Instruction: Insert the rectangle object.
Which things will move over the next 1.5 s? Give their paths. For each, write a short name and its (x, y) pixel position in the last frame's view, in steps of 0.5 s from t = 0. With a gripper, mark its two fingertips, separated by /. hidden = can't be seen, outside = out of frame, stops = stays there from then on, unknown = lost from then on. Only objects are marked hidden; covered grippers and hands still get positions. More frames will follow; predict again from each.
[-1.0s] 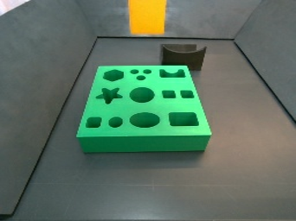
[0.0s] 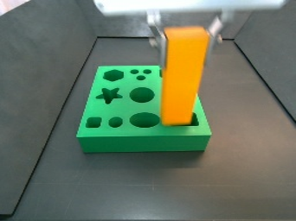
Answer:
orange rectangular block: (183, 75) (193, 81) (189, 92) (188, 106)
robot gripper: (163, 67)/(207, 66) (174, 73)/(217, 71) (171, 83)/(211, 81) (170, 98)/(209, 96)

